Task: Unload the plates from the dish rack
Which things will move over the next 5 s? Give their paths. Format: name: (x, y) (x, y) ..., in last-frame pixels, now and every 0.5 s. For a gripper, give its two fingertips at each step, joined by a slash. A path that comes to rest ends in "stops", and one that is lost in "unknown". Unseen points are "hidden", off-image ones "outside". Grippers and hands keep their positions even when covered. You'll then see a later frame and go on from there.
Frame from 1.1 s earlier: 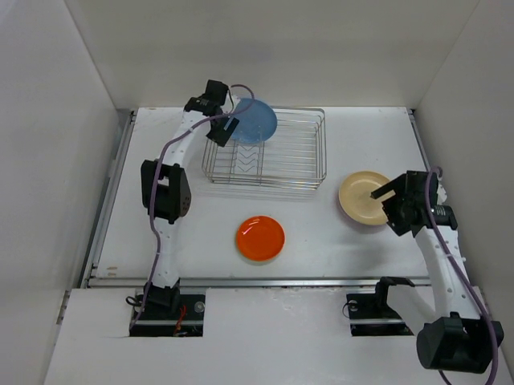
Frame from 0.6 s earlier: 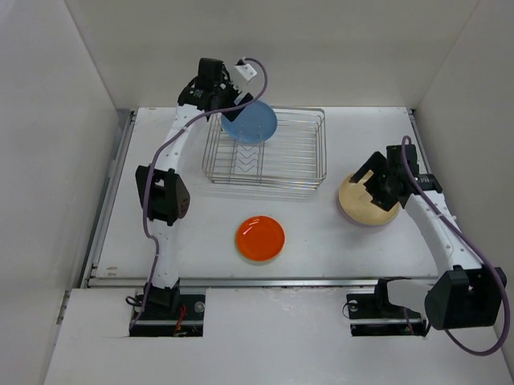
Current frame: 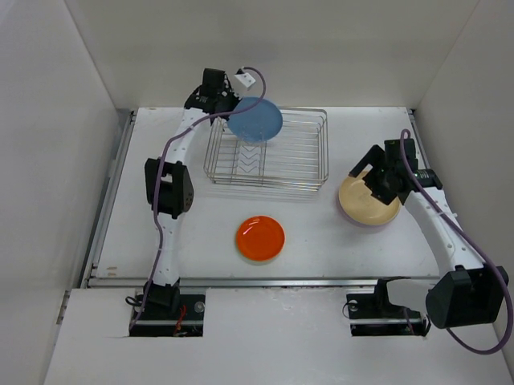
blue plate: (255, 120) (251, 102) (270, 148) (289, 152) (308, 156) (351, 176) (376, 190) (372, 194) stops
robot's left gripper: (230, 108)/(231, 109) (223, 88)/(224, 89) (243, 132)/(244, 133) (247, 160)/(248, 160) (227, 136)/(251, 149) (199, 130)/(226, 142) (193, 132)/(221, 144) (191, 138)/(218, 150) (188, 145)/(215, 158) (185, 149)/(212, 161) (182, 148)/(210, 160)
robot's right gripper: (351, 174)/(372, 193) (346, 174)/(368, 191) (307, 167)/(330, 170) (297, 173)/(298, 173) (329, 165)/(332, 166) (387, 195)/(389, 197) (387, 205)/(392, 217) (378, 202)/(393, 227) (362, 188)/(375, 199) (358, 195)/(371, 203) (357, 196)/(370, 204)

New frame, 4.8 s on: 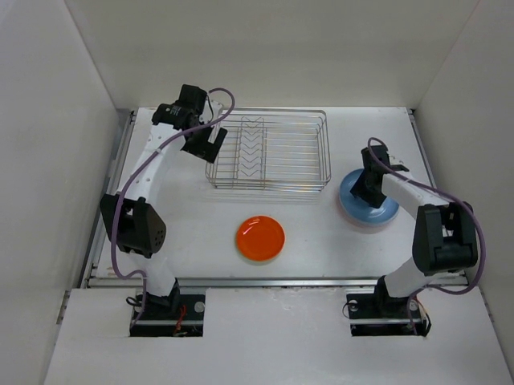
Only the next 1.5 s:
robot's left gripper: (183, 149)/(211, 161) (179, 148)/(208, 160) (116, 145)/(152, 145) (106, 160)/(141, 153)
robot's right gripper: (357, 197)/(370, 204) (361, 177)/(377, 188) (432, 146)/(459, 173) (431, 170)/(461, 195)

